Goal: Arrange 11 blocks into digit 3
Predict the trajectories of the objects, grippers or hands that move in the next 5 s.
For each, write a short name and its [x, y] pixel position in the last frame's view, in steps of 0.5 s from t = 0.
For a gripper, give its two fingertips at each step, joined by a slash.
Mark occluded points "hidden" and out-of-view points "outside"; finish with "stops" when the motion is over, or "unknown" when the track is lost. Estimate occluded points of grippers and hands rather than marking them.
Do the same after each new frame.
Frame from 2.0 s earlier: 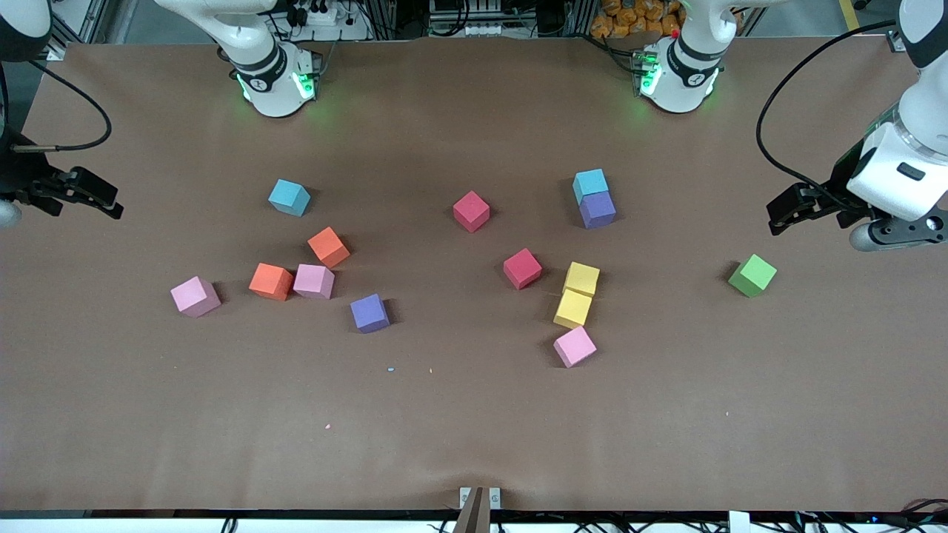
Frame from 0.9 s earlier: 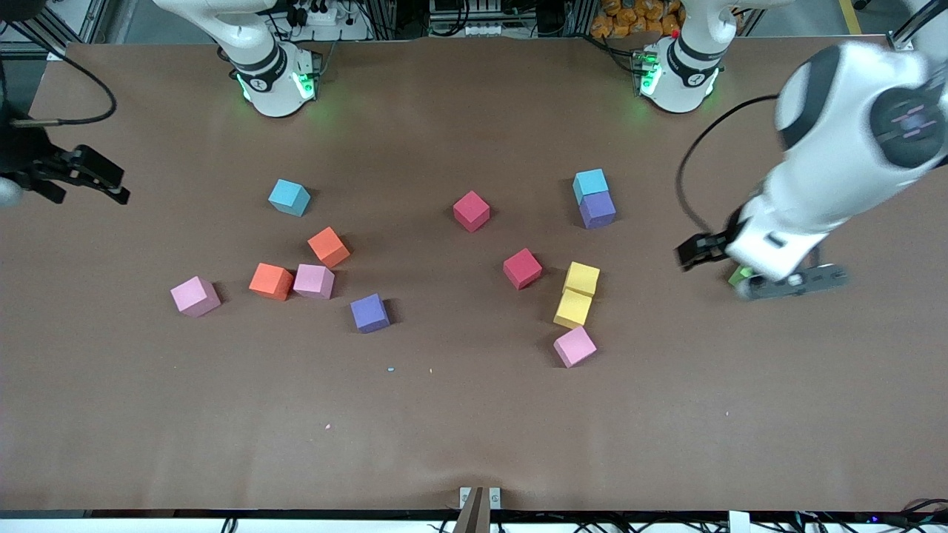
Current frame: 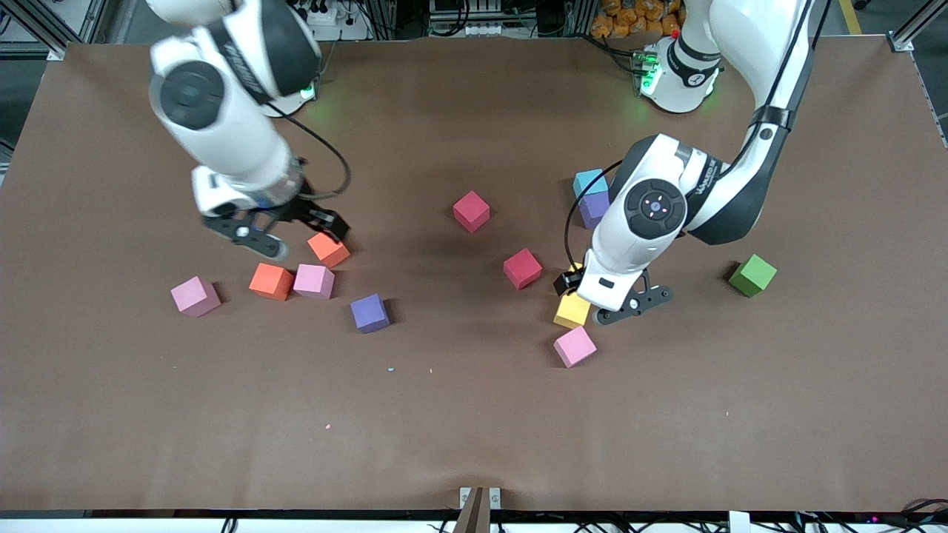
robot's left gripper: [568, 292]/[610, 276] [559, 305]/[598, 289] [536, 307]/[568, 283] [514, 291]/[546, 267] [511, 283]/[543, 261] [510, 277]/[541, 256] [516, 275]/[536, 261] [518, 278]/[538, 264] [522, 282]/[542, 268] stops
robot's right gripper: [299, 219]/[342, 239] [396, 217]/[425, 247] [447, 205]/[472, 233] [455, 194]/[480, 220] [457, 195]/[482, 220] [459, 202]/[481, 222] [461, 203]/[480, 215] [448, 200]/[471, 202] stops

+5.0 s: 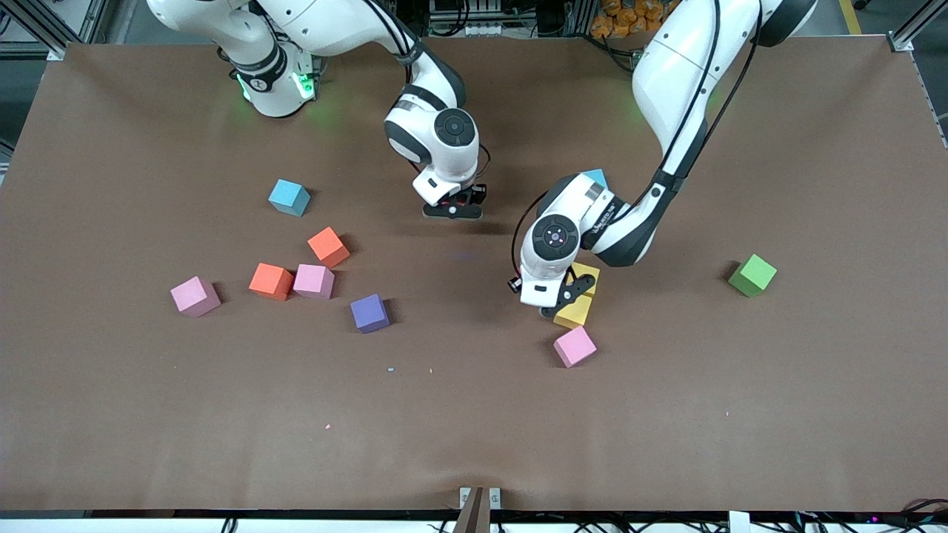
robot's left gripper: [525, 284]/[544, 270] [525, 284]/[545, 270] [525, 284]/[545, 270] [525, 284]/[545, 270] [528, 286]/[547, 272] [528, 287]/[547, 272] [531, 291]/[550, 275] [519, 274]/[535, 254] [510, 240]/[524, 219] [521, 232]/[523, 208] [514, 246]/[506, 222]
robot's right gripper: [443, 204]/[465, 205] [443, 202]/[465, 203] [440, 198]/[467, 200] [434, 197]/[472, 201] [376, 237]/[417, 242] [311, 292]/[354, 290] [325, 313]/[366, 306] [336, 322]/[376, 315] [350, 320]/[390, 310] [350, 324]/[389, 312] [354, 319]/[381, 311]

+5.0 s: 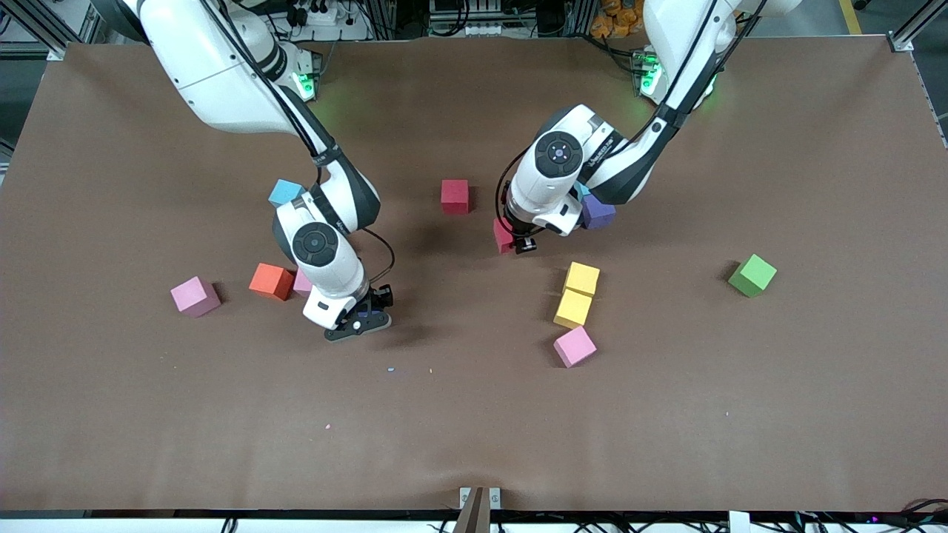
red cube: [510, 234] [499, 224] [500, 223] [492, 215] [487, 209] [483, 202] stops
purple cube: [366, 312] [349, 313] [336, 295] [346, 273] [354, 259] [385, 245] [407, 219] [418, 205] [425, 199] stops
robot's left gripper: [514, 245]/[506, 222] [501, 234]/[496, 211] [499, 235]/[499, 212] [492, 226]/[491, 203] [487, 219]/[484, 196] [482, 211]/[480, 188] stops
robot's right gripper: [354, 319]/[380, 312] [337, 318]/[361, 315] [321, 288]/[347, 293] [339, 260]/[359, 276] [351, 245]/[360, 268] [383, 231]/[385, 254] [408, 203]/[408, 226] [417, 190]/[418, 212] [425, 185]/[426, 206] stops

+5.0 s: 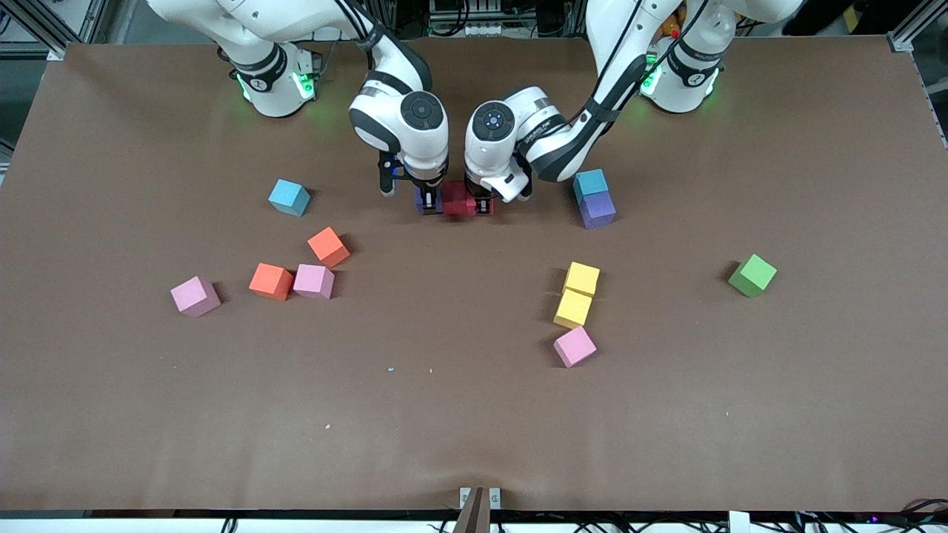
robot's left gripper: [480, 210]/[479, 188] [480, 211]/[479, 189] [480, 211]/[479, 189] [480, 210]/[478, 189] [480, 215]/[477, 182] [479, 215]/[477, 182] [480, 214]/[478, 181] [480, 212]/[478, 177] [483, 206]/[481, 171] [515, 224]/[514, 186] [598, 296]/[592, 253]
robot's right gripper: [427, 186]/[428, 207] [427, 186]/[428, 207] [427, 186]/[428, 207] [427, 187]/[428, 208] [427, 190]/[428, 211] [423, 183]/[424, 217] [422, 188]/[423, 223] [418, 183]/[420, 220] [371, 211]/[376, 253] [314, 238]/[333, 277] [280, 252]/[317, 273]

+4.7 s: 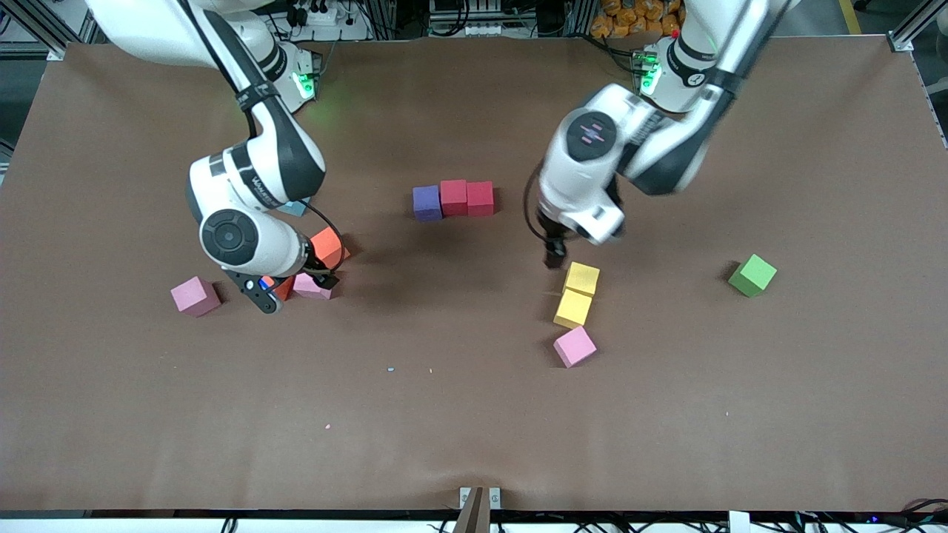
pink cube: [314, 281] [314, 281] [314, 281] [314, 281] [315, 283] [319, 289] [355, 282] [406, 256] [437, 235] stops
robot's left gripper: [549, 262]/[545, 221] [635, 316]/[626, 272] [643, 331]/[632, 286] [620, 347]/[611, 304] [598, 354]/[587, 312] [595, 365]/[572, 327] [605, 376]/[576, 343] [586, 374]/[558, 341] [588, 362]/[561, 328] [591, 364]/[566, 328] [602, 373]/[575, 336]
robot's right gripper: [298, 243]/[328, 274] [268, 263]/[308, 277] [278, 286]/[319, 291] [292, 284]/[331, 283] [294, 285]/[332, 283] [301, 288]/[325, 286] [337, 287]/[362, 286] [399, 260]/[422, 256] [421, 240]/[443, 237] [418, 235]/[440, 232] [417, 232]/[439, 229]

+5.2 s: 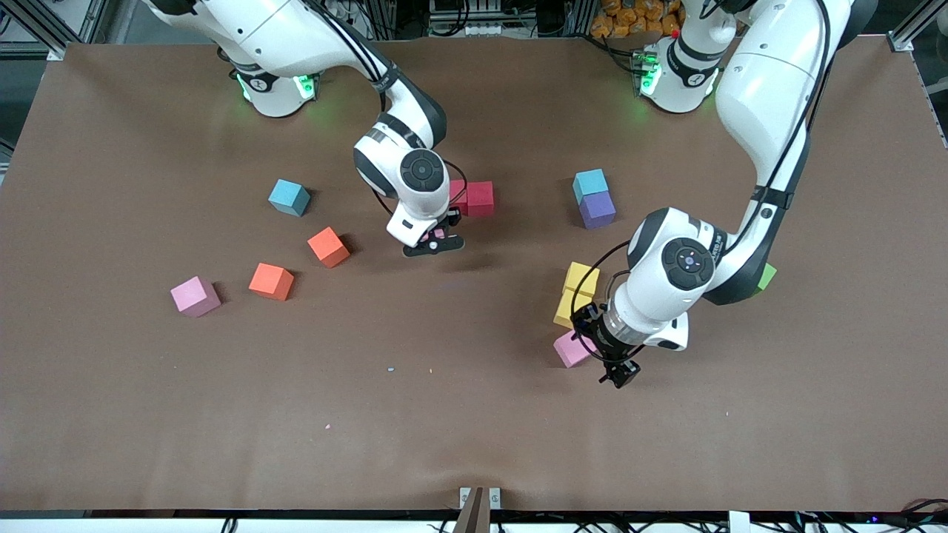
robot's left gripper: [603, 379]/[576, 341] [615, 388]/[586, 349] [627, 392]/[597, 354] stops
robot's right gripper: [418, 232]/[439, 228] [416, 230]/[438, 227] [413, 231]/[444, 230] [398, 252]/[439, 254] [317, 284]/[359, 297] [226, 281]/[268, 299] [215, 284]/[255, 296] [227, 283]/[265, 293] [240, 280]/[278, 289] [250, 281]/[285, 287] [260, 282]/[283, 285]

